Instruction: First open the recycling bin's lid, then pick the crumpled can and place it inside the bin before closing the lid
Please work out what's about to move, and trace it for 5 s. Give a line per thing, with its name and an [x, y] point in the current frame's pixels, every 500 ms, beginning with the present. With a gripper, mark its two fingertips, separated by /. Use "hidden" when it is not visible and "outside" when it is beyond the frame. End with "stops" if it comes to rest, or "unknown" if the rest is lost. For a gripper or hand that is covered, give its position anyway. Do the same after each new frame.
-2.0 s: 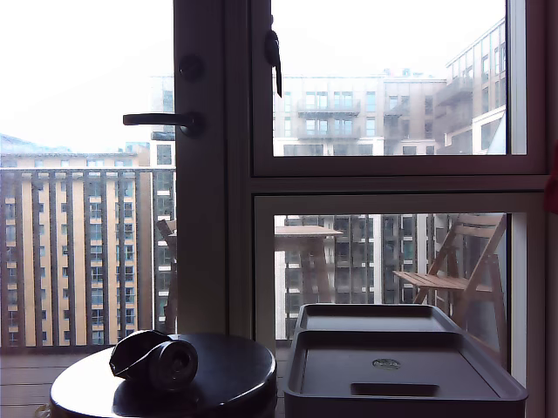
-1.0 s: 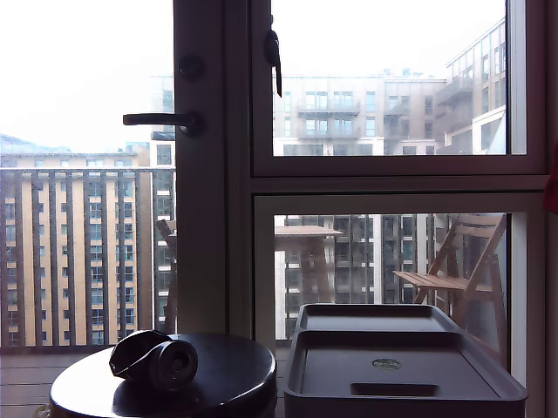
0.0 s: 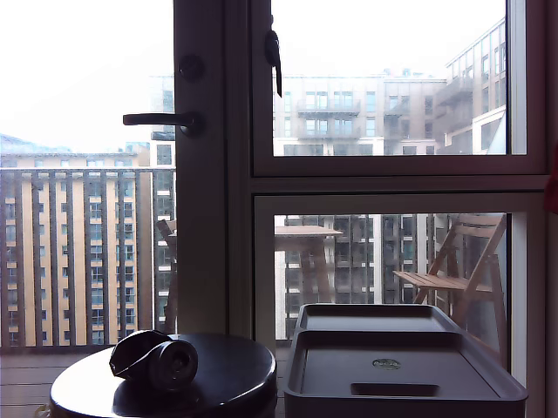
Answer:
left gripper: outside outside outside outside outside [92, 216]/[89, 223] [103, 230]/[98, 238] [106, 222]/[102, 230] [106, 222]/[102, 230] [107, 214]/[104, 222] [107, 212]/[105, 219]
right gripper: outside outside outside outside outside [466, 236]/[474, 257] [437, 293]/[452, 326] [417, 360]/[430, 395] [398, 341]/[403, 370] [400, 377]/[408, 408] [398, 391]/[405, 416]

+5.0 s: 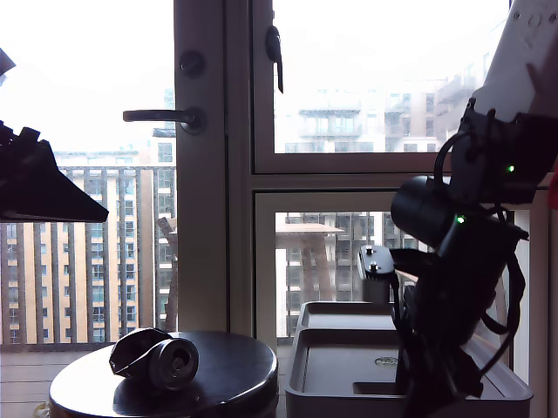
crumpled can: [154, 361] [154, 361] [154, 361] [154, 361] [154, 361] [154, 361] [154, 361] [154, 361] [152, 358] [158, 355] [171, 350]
grey bin lid: [397, 363] [396, 361] [399, 360] [400, 349] [394, 316] [388, 283] [388, 283] [384, 281] [388, 278] [390, 272] [391, 266]
left gripper: [107, 212]/[105, 219] [107, 212]/[105, 219] [107, 212]/[105, 219] [108, 226]/[106, 236] [110, 261]/[110, 279] [112, 296]/[114, 321] [133, 327]/[130, 363] [126, 345]/[118, 378] [127, 357]/[117, 391] [135, 356]/[130, 378] [148, 352]/[148, 361]
right gripper: [398, 391]/[405, 416] [396, 390]/[399, 412] [400, 389]/[402, 408] [401, 371]/[405, 389] [391, 317]/[394, 333] [381, 264]/[383, 277] [381, 264]/[383, 277] [372, 260]/[374, 272] [377, 252]/[379, 265] [380, 242]/[382, 254] [382, 232]/[384, 244]

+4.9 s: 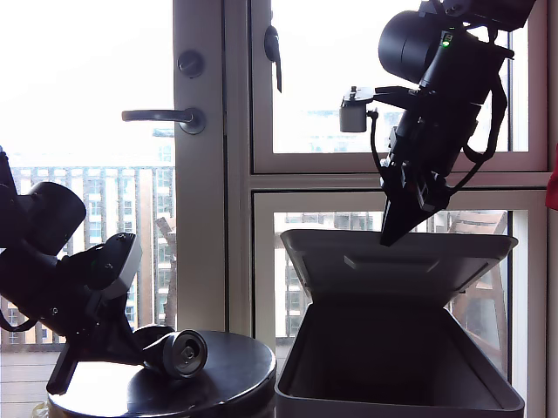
crumpled can: [166, 352] [193, 344] [241, 328] [311, 306] [364, 282] [377, 270] [382, 322] [365, 359] hidden hidden hidden
grey bin lid: [391, 266] [391, 265] [387, 258] [385, 253] [389, 253] [409, 253] [389, 249] [380, 248] [379, 248] [378, 273] [376, 315]
grey recycling bin: [392, 374] [392, 374] [390, 374] [388, 374] [390, 374] [403, 374] [385, 374] [378, 374] stops
left gripper: [143, 354]/[143, 362] [169, 346]/[169, 355] [218, 331]/[218, 341] [288, 310]/[287, 319] [340, 285]/[337, 295] [362, 272]/[356, 282] [368, 320]/[361, 329] [362, 338]/[345, 356] [333, 358]/[323, 371] [309, 345]/[304, 354] [292, 307]/[286, 314]
right gripper: [382, 233]/[384, 245] [382, 231]/[384, 243] [378, 216]/[379, 227] [375, 206]/[377, 218] [377, 206]/[379, 217] [390, 203]/[392, 214] [373, 195]/[375, 204] [367, 192]/[369, 202] [366, 192]/[369, 202] [366, 173]/[369, 181] [365, 140]/[369, 147]

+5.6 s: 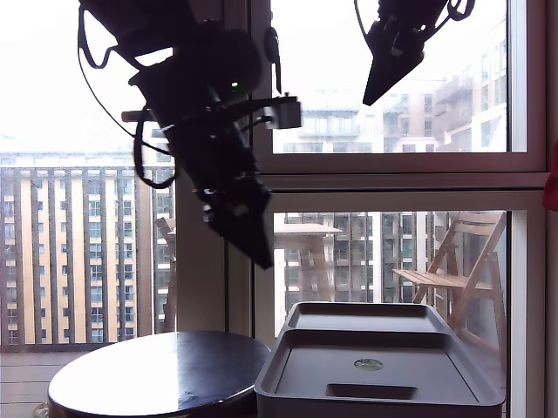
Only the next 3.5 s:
left gripper: [271, 261]/[266, 267] [200, 132]/[194, 138] [180, 131]/[175, 138] [168, 106]/[164, 112] [131, 128]/[128, 134] [105, 121]/[101, 126] outside outside
right gripper: [364, 101]/[369, 105] [343, 100]/[348, 104] [338, 102]/[343, 106] [369, 114]/[373, 118] [395, 112]/[399, 117] [446, 103]/[452, 107] outside outside

